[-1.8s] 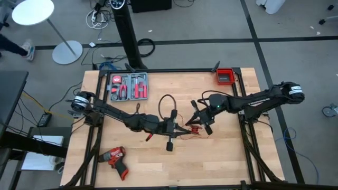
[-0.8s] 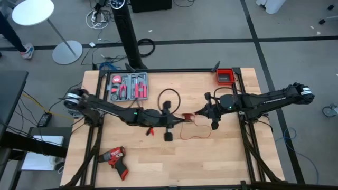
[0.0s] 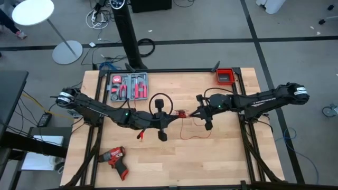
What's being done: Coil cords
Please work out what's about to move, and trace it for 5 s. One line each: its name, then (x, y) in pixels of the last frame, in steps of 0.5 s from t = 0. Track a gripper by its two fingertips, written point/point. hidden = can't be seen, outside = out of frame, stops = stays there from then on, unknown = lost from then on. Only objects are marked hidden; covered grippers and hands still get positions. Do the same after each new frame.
red wire spool: (182, 114) (187, 122) (191, 128) (192, 128) (191, 130) (192, 130) (191, 121) (191, 116) (191, 116) (191, 113) (193, 114)
robot's left gripper: (178, 117)/(178, 117) (182, 123)/(182, 123) (186, 130)/(186, 130) (187, 130)/(187, 130) (187, 132)/(187, 132) (187, 133)/(187, 133) (187, 124)/(187, 124) (187, 119)/(187, 119) (187, 118)/(187, 118) (187, 114)/(187, 115) (184, 107)/(186, 113)
robot's right gripper: (189, 116)/(189, 116) (180, 116)/(180, 116) (179, 116)/(179, 116) (180, 120)/(180, 120) (181, 122)/(180, 118) (192, 111)/(192, 106) (201, 113)/(200, 109) (195, 115)/(194, 111) (192, 114)/(191, 111) (192, 111)/(192, 111) (200, 107)/(200, 107)

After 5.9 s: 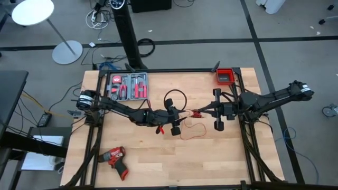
red wire spool: (196, 114) (197, 113) (198, 114) (198, 114) (199, 115) (199, 113) (196, 109) (192, 105) (188, 100) (188, 97) (192, 95)
robot's left gripper: (185, 111)/(187, 117) (183, 113)/(184, 119) (185, 107)/(187, 113) (185, 106)/(185, 106) (179, 106)/(179, 106) (180, 103)/(180, 103) (180, 106)/(180, 106) (183, 105)/(183, 105) (187, 107)/(187, 107) (190, 108)/(190, 108) (190, 103)/(190, 104)
robot's right gripper: (199, 110)/(199, 110) (200, 109)/(200, 109) (199, 110)/(199, 110) (200, 111)/(200, 111) (201, 111)/(201, 111) (199, 110)/(199, 110) (199, 107)/(199, 107) (198, 104)/(198, 104) (190, 98)/(190, 98) (190, 95)/(190, 95) (193, 94)/(193, 94)

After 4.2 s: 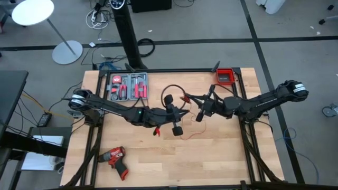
red wire spool: (186, 98) (190, 96) (194, 95) (196, 97) (197, 101) (197, 106) (197, 108) (197, 109) (193, 108) (196, 104) (198, 108)
robot's left gripper: (189, 110)/(189, 110) (190, 104)/(190, 105) (191, 104)/(192, 107) (190, 106)/(191, 110) (190, 105)/(191, 109) (186, 105)/(188, 109) (189, 105)/(190, 109) (190, 106)/(191, 109) (196, 103)/(197, 107) (194, 108)/(195, 112) (190, 108)/(191, 112)
robot's right gripper: (189, 96)/(189, 96) (191, 97)/(191, 97) (195, 92)/(195, 92) (202, 102)/(202, 102) (198, 106)/(198, 106) (199, 104)/(199, 104) (198, 104)/(198, 104) (198, 105)/(198, 105) (195, 105)/(195, 105) (197, 101)/(197, 101) (200, 107)/(200, 107)

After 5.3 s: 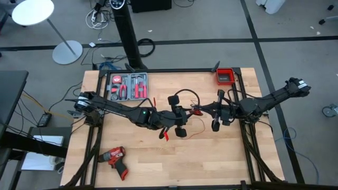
red wire spool: (196, 111) (198, 109) (193, 104) (195, 107) (198, 112) (201, 119) (204, 125) (204, 129) (203, 127) (201, 129) (199, 132)
robot's left gripper: (192, 109)/(192, 113) (192, 109)/(192, 109) (189, 106)/(189, 106) (191, 109)/(191, 109) (194, 111)/(194, 111) (196, 114)/(196, 114) (199, 124)/(199, 124) (199, 131)/(199, 131) (198, 131)/(198, 131) (196, 126)/(196, 126) (190, 136)/(190, 136)
robot's right gripper: (199, 108)/(199, 108) (198, 109)/(199, 106) (205, 111)/(206, 106) (206, 110)/(207, 106) (202, 108)/(202, 104) (199, 109)/(199, 106) (199, 118)/(199, 118) (197, 122)/(197, 122) (195, 118)/(195, 118) (197, 118)/(197, 117) (200, 120)/(199, 117)

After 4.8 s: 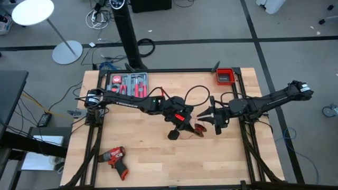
red wire spool: (200, 130) (199, 134) (198, 137) (198, 139) (198, 139) (198, 140) (202, 141) (202, 145) (200, 144) (198, 136) (197, 129)
robot's left gripper: (194, 132)/(194, 132) (188, 139)/(188, 139) (191, 139)/(191, 139) (192, 140)/(192, 140) (193, 140)/(193, 140) (193, 141)/(193, 141) (199, 138)/(199, 138) (198, 145)/(198, 145) (194, 147)/(194, 147) (193, 136)/(193, 136) (193, 128)/(193, 128)
robot's right gripper: (198, 119)/(197, 117) (204, 125)/(203, 122) (202, 124)/(201, 121) (200, 124)/(199, 121) (197, 123)/(197, 122) (193, 125)/(193, 125) (194, 122)/(194, 122) (192, 117)/(192, 117) (189, 110)/(189, 110) (192, 107)/(192, 107) (197, 110)/(197, 110)

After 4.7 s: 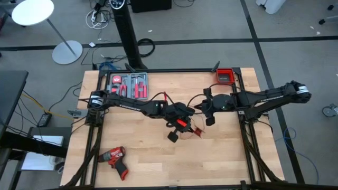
red wire spool: (198, 132) (197, 127) (195, 121) (189, 114) (190, 114) (195, 118) (201, 122) (206, 134) (201, 146) (191, 144) (185, 135)
robot's left gripper: (193, 132)/(193, 132) (191, 125)/(191, 125) (190, 121)/(190, 121) (185, 110)/(185, 110) (178, 111)/(178, 111) (182, 111)/(182, 111) (196, 122)/(196, 122) (202, 133)/(202, 133) (199, 151)/(199, 151) (186, 142)/(186, 142) (185, 136)/(185, 136)
robot's right gripper: (194, 107)/(194, 107) (199, 111)/(199, 111) (200, 115)/(200, 115) (207, 118)/(207, 118) (211, 122)/(211, 122) (214, 124)/(214, 124) (204, 122)/(204, 122) (197, 121)/(197, 119) (199, 128)/(198, 125) stops

